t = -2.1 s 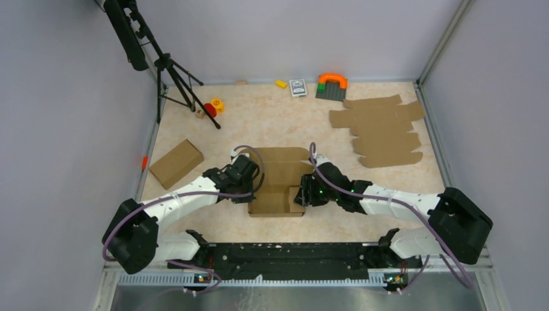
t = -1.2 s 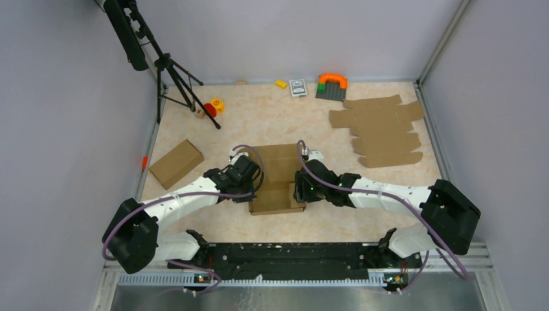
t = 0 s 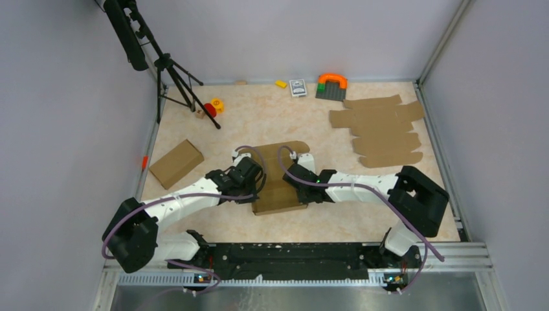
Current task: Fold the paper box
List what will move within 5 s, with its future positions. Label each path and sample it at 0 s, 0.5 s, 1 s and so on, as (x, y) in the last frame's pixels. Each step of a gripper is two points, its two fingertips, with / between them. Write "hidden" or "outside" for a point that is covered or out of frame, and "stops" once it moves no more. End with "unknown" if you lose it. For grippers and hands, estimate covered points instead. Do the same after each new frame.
robot's left gripper: (253, 198)/(253, 198) (254, 198)/(254, 198) (253, 199)/(253, 199) (253, 200)/(253, 200) (254, 199)/(254, 199) (249, 197)/(257, 197) (254, 198)/(254, 198) (247, 190)/(263, 192) (230, 173)/(253, 172) (240, 171)/(260, 170) (254, 169)/(258, 169)
robot's right gripper: (304, 196)/(304, 196) (306, 194)/(306, 194) (298, 193)/(306, 191) (300, 198)/(307, 195) (302, 195)/(308, 193) (299, 193)/(309, 190) (301, 196)/(310, 194) (305, 185)/(321, 181) (316, 171)/(337, 167) (312, 174)/(325, 171) (315, 175)/(316, 175)

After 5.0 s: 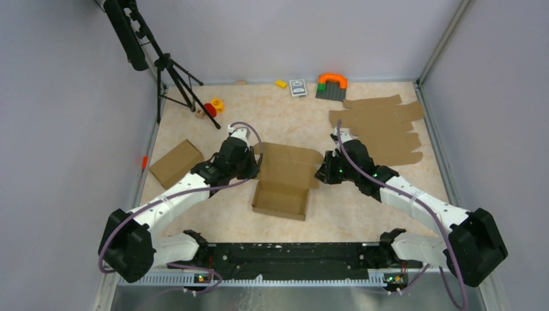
brown cardboard box with lid flaps: (285, 180) (285, 175) (288, 170) (290, 164) (295, 164) (297, 167) (297, 169) (298, 174) (302, 178) (305, 183) (305, 186)
robot's left gripper: (255, 170)/(258, 169) (259, 171)/(260, 171) (260, 168)/(260, 168) (263, 163)/(263, 163) (269, 166)/(269, 166) (271, 166)/(271, 166) (271, 166)/(271, 166) (272, 178)/(272, 178) (275, 179)/(275, 179) stops
robot's right gripper: (315, 175)/(316, 175) (312, 168)/(312, 168) (314, 161)/(314, 161) (314, 156)/(314, 156) (318, 156)/(318, 156) (321, 163)/(321, 163) (321, 163)/(321, 163) (320, 169)/(320, 169) (315, 175)/(327, 174) (313, 174)/(332, 171) (324, 181)/(326, 181)

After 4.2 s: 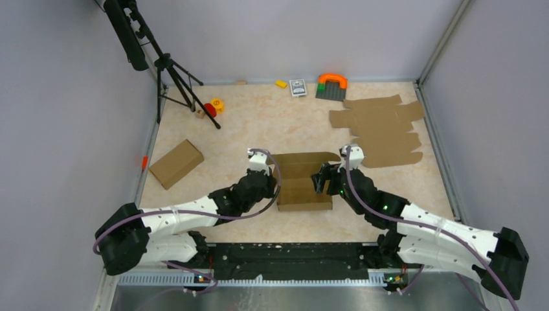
brown cardboard box with lid flaps: (305, 180) (305, 184) (305, 188) (306, 192) (308, 195) (309, 195) (310, 196) (308, 202) (304, 208) (303, 206) (308, 196)
robot's left gripper: (276, 180)/(276, 180) (277, 180)/(277, 180) (277, 182)/(277, 182) (279, 188)/(279, 188) (282, 189)/(282, 189) (283, 188)/(283, 188) (284, 188)/(284, 188) (285, 190)/(285, 190) (272, 196)/(286, 200) (253, 208)/(273, 209) (260, 225)/(270, 224)
robot's right gripper: (312, 175)/(330, 172) (321, 180)/(330, 179) (324, 184)/(325, 184) (324, 193)/(331, 192) (318, 195)/(339, 192) (322, 176)/(346, 168) (307, 182)/(322, 170) (309, 186)/(310, 185) (309, 188)/(309, 188) (309, 188)/(309, 188) (317, 178)/(317, 178)

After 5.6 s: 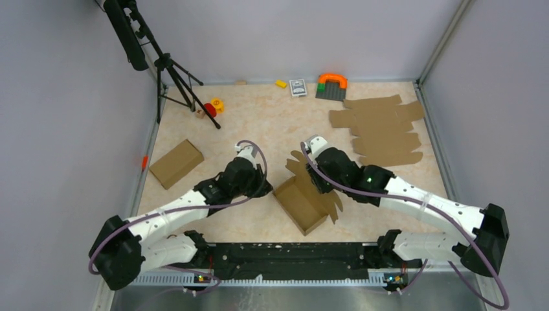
robot's left gripper: (270, 188)/(272, 188) (276, 201)/(276, 201) (279, 201)/(279, 201) (279, 199)/(279, 199) (278, 199)/(278, 199) (278, 199)/(278, 199) (281, 199)/(281, 199) (281, 201)/(281, 201) (281, 201)/(281, 201) (276, 194)/(277, 194) (278, 165)/(287, 169)
robot's right gripper: (312, 180)/(317, 176) (308, 184)/(308, 183) (299, 187)/(299, 187) (299, 184)/(312, 178) (339, 145)/(342, 145) (325, 175)/(325, 175) (305, 185)/(305, 185) (302, 185)/(302, 185) (304, 186)/(304, 186) (316, 174)/(316, 174) (312, 178)/(312, 178)

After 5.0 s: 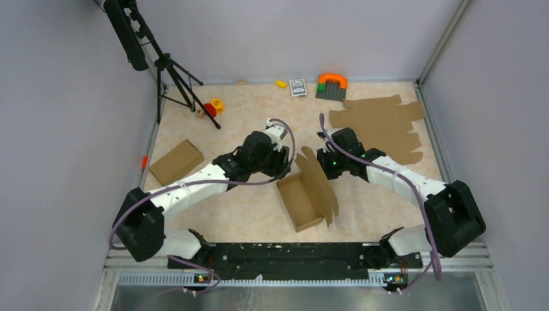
brown cardboard box with lid flaps: (309, 192) (308, 193) (307, 197) (300, 194) (297, 196) (296, 194) (298, 192) (299, 190) (299, 188) stops
robot's left gripper: (278, 164)/(289, 168) (289, 147)/(298, 159) (299, 160)/(302, 168) (297, 164)/(297, 164) (297, 169)/(297, 169) (286, 174)/(286, 174) (279, 172)/(279, 172) stops
robot's right gripper: (312, 178)/(312, 178) (310, 181)/(310, 181) (308, 182)/(308, 182) (308, 183)/(308, 183) (307, 185)/(307, 185) (306, 181)/(306, 181) (328, 184)/(335, 182) (329, 192)/(344, 190) (327, 192)/(334, 191) (325, 188)/(326, 188) (323, 183)/(325, 184)

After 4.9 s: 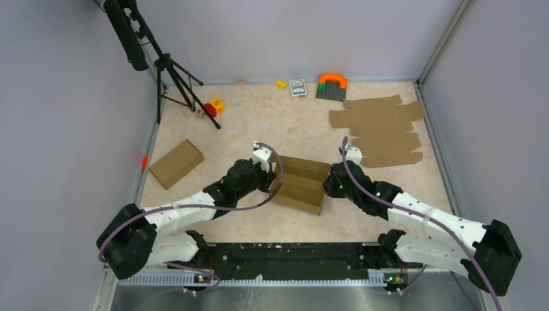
brown cardboard box with lid flaps: (300, 185) (301, 182) (301, 183) (301, 189) (300, 195) (300, 197) (297, 202) (290, 202) (287, 202) (284, 205) (284, 209)
robot's left gripper: (277, 175)/(277, 175) (276, 174)/(276, 174) (276, 177)/(276, 177) (278, 179)/(278, 179) (277, 181)/(277, 181) (277, 181)/(277, 182) (270, 183)/(280, 188) (263, 199)/(263, 199) (268, 205)/(268, 205) stops
robot's right gripper: (323, 184)/(325, 184) (320, 178)/(323, 178) (322, 182)/(324, 182) (322, 186)/(334, 187) (321, 185)/(337, 184) (309, 187)/(320, 185) (306, 196)/(314, 194) (302, 197)/(310, 194) (292, 190)/(303, 187) (285, 196)/(297, 193) (287, 200)/(298, 197)

